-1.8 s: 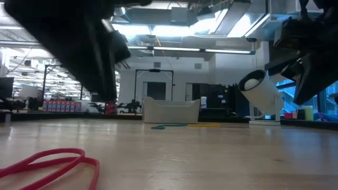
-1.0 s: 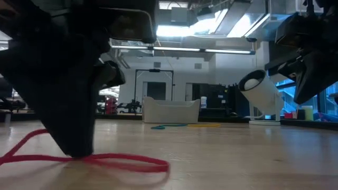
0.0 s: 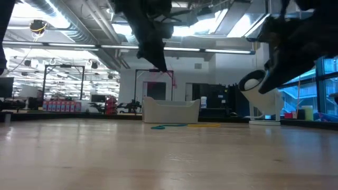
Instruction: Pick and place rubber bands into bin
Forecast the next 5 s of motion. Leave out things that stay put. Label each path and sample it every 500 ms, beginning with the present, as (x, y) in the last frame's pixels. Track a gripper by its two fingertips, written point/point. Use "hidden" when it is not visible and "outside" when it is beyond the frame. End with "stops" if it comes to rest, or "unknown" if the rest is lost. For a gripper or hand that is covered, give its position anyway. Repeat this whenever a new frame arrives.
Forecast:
red rubber band: (161, 82) (162, 101) hidden hidden hidden hidden hidden hidden hidden hidden hidden
yellow rubber band: (204, 126) (204, 126) (204, 126) (204, 126) (204, 126) (204, 126) (204, 126) (204, 126) (207, 114) (192, 74) (189, 92)
robot's left gripper: (165, 71)/(165, 71) (164, 89)/(164, 89) (158, 104)/(159, 104) (156, 75)/(159, 74) (140, 80)/(140, 80) (116, 102)/(116, 102) (110, 98)/(110, 98) stops
robot's right gripper: (262, 93)/(262, 93) (242, 92)/(242, 92) (240, 91)/(240, 92) (244, 92)/(244, 92) (247, 90)/(247, 91) (201, 76)/(202, 77) (197, 120)/(213, 121) (204, 133)/(221, 133) (217, 119)/(217, 119) (184, 58)/(184, 58) (180, 68)/(180, 68)

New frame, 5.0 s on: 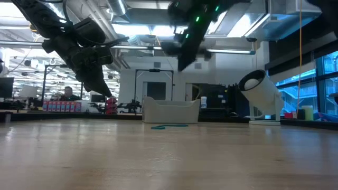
robot's left gripper: (111, 96)/(111, 96) (108, 98)/(108, 98) (108, 98)/(108, 98) (126, 78)/(126, 78) (163, 84)/(164, 83) (160, 123)/(166, 124) (160, 131)/(161, 131) (178, 62)/(178, 62) (171, 92)/(171, 92) (166, 98)/(168, 98) (170, 75)/(173, 73)
robot's right gripper: (180, 68)/(180, 68) (178, 93)/(179, 93) (179, 89)/(185, 89) (201, 80)/(201, 80) (246, 77)/(246, 77) (265, 71)/(265, 72) (268, 61)/(268, 62) (264, 61)/(264, 61) (253, 46)/(252, 47) (250, 48)/(250, 49) (250, 49)/(250, 49)

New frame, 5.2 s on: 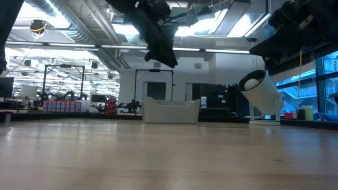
robot's left gripper: (174, 67)/(176, 66) (181, 62)/(182, 61) (184, 60)/(184, 59) (182, 61)/(182, 61) (181, 62)/(181, 62) (174, 59)/(174, 59) (135, 41)/(135, 41) (107, 28)/(107, 28) (97, 35)/(97, 35) (87, 51)/(87, 51) (84, 41)/(84, 41)
robot's right gripper: (251, 51)/(251, 51) (272, 39)/(272, 39) (266, 52)/(266, 52) (264, 52)/(264, 52) (261, 54)/(261, 54) (261, 53)/(261, 54) (263, 52)/(262, 53) (267, 51)/(266, 52) stops

